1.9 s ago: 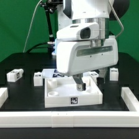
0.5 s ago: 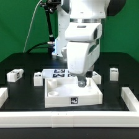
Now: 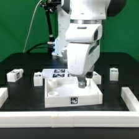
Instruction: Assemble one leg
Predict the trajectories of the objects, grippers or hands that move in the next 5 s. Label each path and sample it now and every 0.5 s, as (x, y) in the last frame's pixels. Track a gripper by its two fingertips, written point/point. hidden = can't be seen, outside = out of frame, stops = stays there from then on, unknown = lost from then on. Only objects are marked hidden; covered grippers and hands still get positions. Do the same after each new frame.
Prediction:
white square tabletop: (71, 91) (71, 91) (71, 91) (71, 91) (71, 91) (71, 91) (70, 92) (77, 94) (86, 98) (96, 101) (96, 102)
gripper: (83, 86)/(88, 78) (80, 79)/(78, 72) (77, 78)/(76, 72) (77, 78)/(75, 72) (75, 86)/(73, 79) (74, 84)/(74, 80) (74, 82)/(74, 82) (75, 83)/(75, 82) (90, 87)/(90, 86) (99, 91)/(98, 90) (99, 92)/(98, 89)

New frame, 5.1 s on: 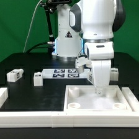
gripper: (99, 93)/(98, 89) (99, 95)/(97, 87) (101, 85)/(100, 78) (102, 70)/(104, 65) (98, 70)/(107, 66) (98, 68)/(116, 66) (100, 68)/(119, 67) (103, 68)/(122, 68) (104, 67)/(122, 67) (104, 69)/(122, 69) (107, 71)/(124, 71)

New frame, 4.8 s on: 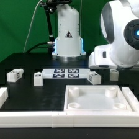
white table leg: (114, 74) (114, 74) (114, 74) (114, 74) (115, 68) (116, 63) (117, 60) (117, 57) (118, 61) (116, 61) (116, 69)
gripper: (106, 70)/(124, 70) (105, 73)/(122, 73) (107, 73)/(120, 73) (110, 73)/(117, 73) (109, 69)/(117, 69) (112, 63)/(120, 63) (112, 63)/(120, 62) (113, 56)/(122, 55) (111, 58)/(120, 57) (110, 58)/(119, 57) (110, 68)/(120, 66)

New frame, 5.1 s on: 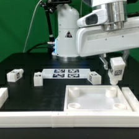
white table leg: (117, 71) (121, 75) (120, 79) (119, 83) (118, 87) (121, 89) (122, 91) (122, 92) stops
gripper: (111, 69)/(121, 68) (113, 72)/(124, 70) (106, 75)/(117, 74) (109, 79)/(120, 77) (111, 85)/(122, 83) (113, 84)/(124, 83) (114, 89)/(125, 87) (113, 90)/(126, 88) (107, 91)/(132, 88) (108, 86)/(132, 83) (109, 87)/(133, 83)

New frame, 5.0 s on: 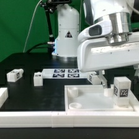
white square tabletop: (96, 102) (96, 102) (96, 102) (96, 102) (97, 101) (98, 101) stops
gripper: (109, 87)/(133, 83) (108, 87)/(132, 81) (106, 87)/(130, 83) (109, 87)/(133, 83) (110, 87)/(133, 83) (116, 86)/(127, 84) (117, 85)/(129, 85) (123, 84)/(132, 87) (112, 83)/(134, 87) (110, 86)/(137, 86) (111, 88)/(134, 85)

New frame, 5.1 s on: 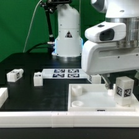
gripper: (112, 88)/(133, 85) (118, 87)/(129, 86) (118, 86)/(129, 87) (120, 85)/(128, 88) (117, 85)/(132, 89) (110, 86)/(137, 88) (110, 88)/(136, 86) (110, 89)/(133, 86) (116, 88)/(127, 87) (117, 87)/(129, 88) (119, 86)/(127, 89)

